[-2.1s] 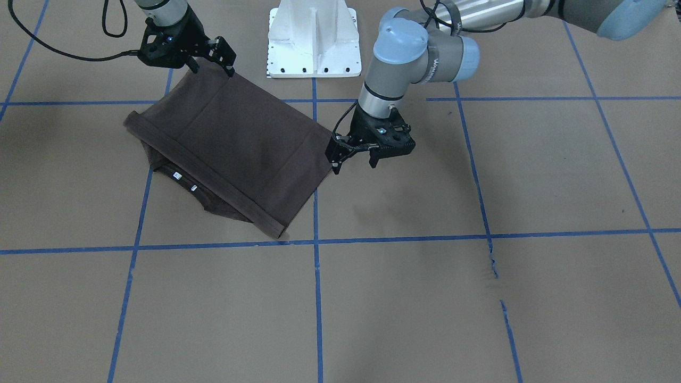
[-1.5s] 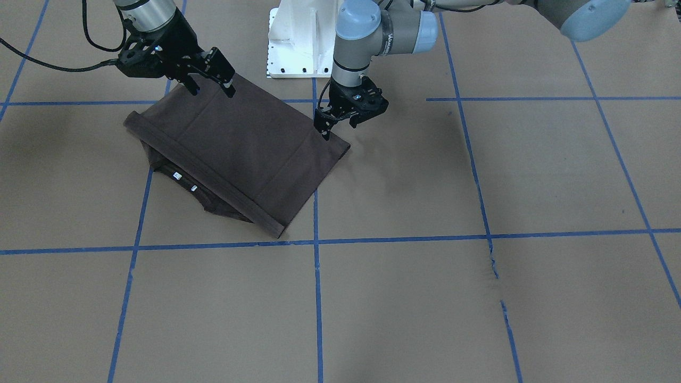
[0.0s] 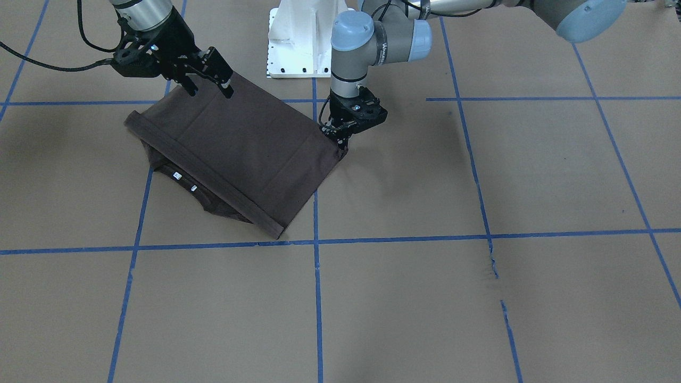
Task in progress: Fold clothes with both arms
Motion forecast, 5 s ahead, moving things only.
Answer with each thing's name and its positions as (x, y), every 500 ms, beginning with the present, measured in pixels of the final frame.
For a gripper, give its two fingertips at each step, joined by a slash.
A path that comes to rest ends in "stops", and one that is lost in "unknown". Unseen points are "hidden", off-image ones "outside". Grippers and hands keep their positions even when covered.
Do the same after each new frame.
dark brown shirt: (235, 150) (258, 160) (279, 175) (294, 198) (310, 221) stops
robot's left gripper: (344, 148)/(342, 149) (355, 164)/(354, 165) (391, 209)/(391, 209) (405, 280)/(404, 280) (381, 308)/(379, 308) (413, 323)/(384, 328) (440, 281)/(397, 285) (429, 228)/(383, 230) (427, 216)/(382, 218) stops
robot's right gripper: (230, 96)/(197, 94) (229, 94)/(196, 93) (230, 93)/(197, 92) (231, 94)/(198, 92) (232, 94)/(199, 93) (230, 102)/(196, 99) (244, 126)/(208, 124) (281, 137)/(244, 136) (286, 136)/(251, 134) (279, 136)/(245, 135) (277, 137)/(243, 135)

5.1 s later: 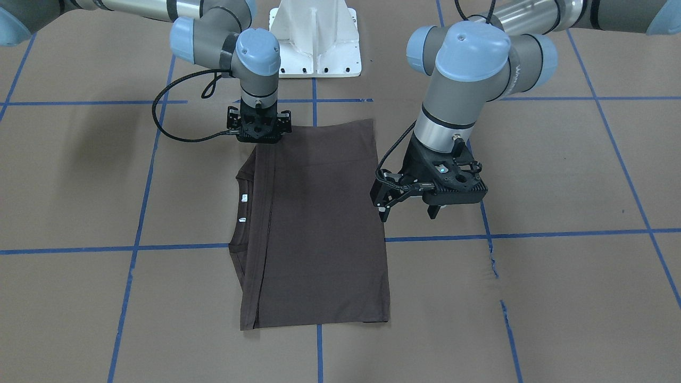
dark brown shirt: (313, 224) (313, 224) (313, 224) (313, 224) (313, 224) (313, 224) (313, 224) (313, 224) (308, 222) (302, 220) (296, 217)
robot's right gripper: (277, 137)/(243, 135) (274, 137)/(240, 135) (268, 139)/(234, 136) (254, 137)/(219, 134) (241, 135)/(205, 131) (265, 137)/(227, 137) (278, 149)/(241, 150) (270, 145)/(235, 145) (267, 143)/(232, 143) (255, 147)/(220, 145) (216, 146)/(180, 144)

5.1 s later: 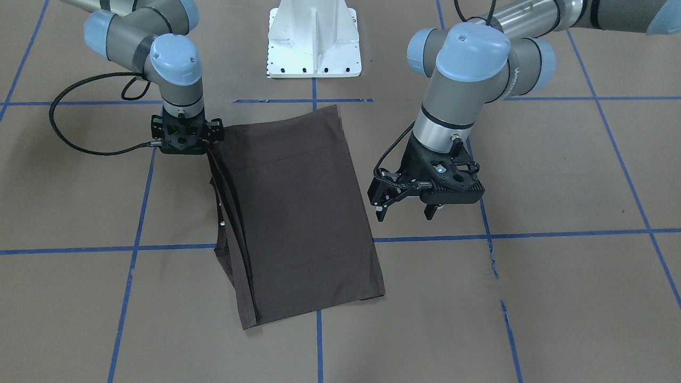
robot's left gripper: (425, 218)/(381, 218) (425, 217)/(381, 218) (425, 216)/(381, 217) (424, 215)/(379, 216) (423, 215)/(378, 215) (421, 214)/(376, 214) (421, 213)/(376, 213) (421, 212)/(376, 212) (412, 178)/(373, 181) (359, 119)/(329, 128) (348, 109)/(323, 120)
robot's right gripper: (211, 146)/(173, 145) (199, 157)/(159, 157) (234, 172)/(193, 174) (234, 185)/(194, 187) (230, 188)/(191, 190) (230, 186)/(191, 188) (225, 188)/(186, 190) (195, 201)/(153, 203) (199, 187)/(155, 192) (216, 166)/(171, 170) (218, 163)/(174, 167)

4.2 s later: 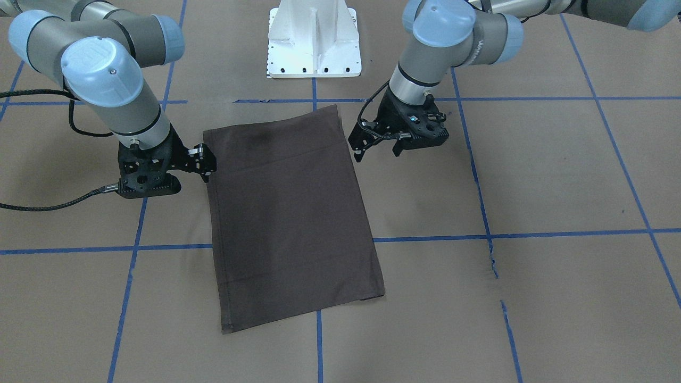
robot's left gripper: (392, 154)/(357, 158) (352, 112)/(325, 122) (347, 110)/(323, 120) (337, 115)/(327, 119) (334, 116)/(333, 117) (347, 118)/(347, 118) stops
robot's right gripper: (206, 179)/(161, 184) (217, 164)/(173, 168) (218, 163)/(174, 167) (218, 163)/(173, 168) (218, 163)/(174, 166) (245, 152)/(206, 147) (266, 137)/(237, 124) (266, 131)/(240, 114) (265, 132)/(239, 115) stops

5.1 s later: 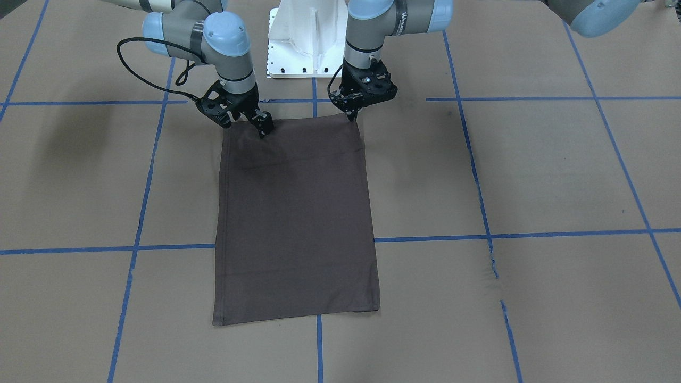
dark brown shirt: (296, 220) (296, 220) (296, 220) (296, 219) (296, 219) (296, 219) (296, 219) (296, 219) (302, 208) (311, 194) (319, 179)
robot's left gripper: (352, 120)/(352, 120) (352, 119)/(352, 120) (353, 120)/(352, 120) (353, 121)/(352, 121) (353, 121)/(352, 121) (353, 121)/(352, 121) (353, 121)/(352, 121) (352, 120)/(352, 120) (356, 109)/(356, 109) (362, 74)/(362, 74) (367, 74)/(366, 74)
robot's right gripper: (262, 135)/(238, 119) (262, 135)/(238, 119) (262, 135)/(239, 119) (262, 133)/(242, 120) (262, 134)/(243, 121) (261, 133)/(248, 124) (257, 128)/(257, 128) (259, 127)/(258, 126) (261, 120)/(261, 120) (271, 96)/(270, 96) (275, 97)/(274, 96)

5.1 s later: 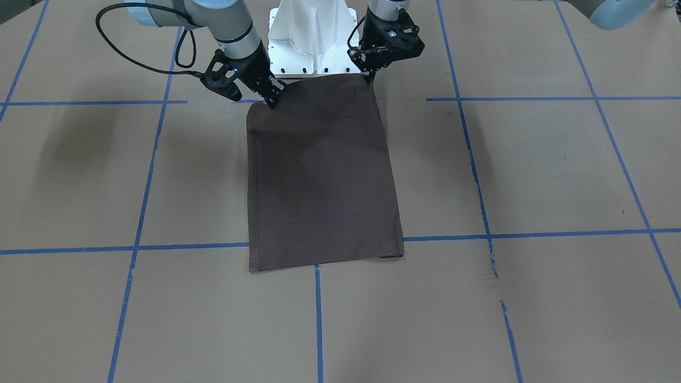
dark brown shirt: (321, 176) (323, 191) (325, 206) (330, 218) (334, 225) (334, 225) (333, 226) (333, 227) (333, 227) (333, 227) (328, 230)
robot's left gripper: (369, 83)/(368, 83) (377, 133)/(376, 133) (391, 172)/(390, 172) (394, 214)/(393, 214) (440, 273)/(421, 279) (450, 271)/(412, 281) (456, 247)/(417, 256) (460, 243)/(420, 252) (463, 244)/(423, 253) stops
robot's right gripper: (273, 104)/(273, 104) (277, 148)/(276, 148) (289, 183)/(289, 183) (289, 219)/(289, 218) (275, 276)/(258, 270) (290, 272)/(249, 262) (323, 211)/(283, 206) (328, 187)/(293, 188) (321, 183)/(307, 185) (317, 182)/(317, 182) (308, 199)/(308, 199)

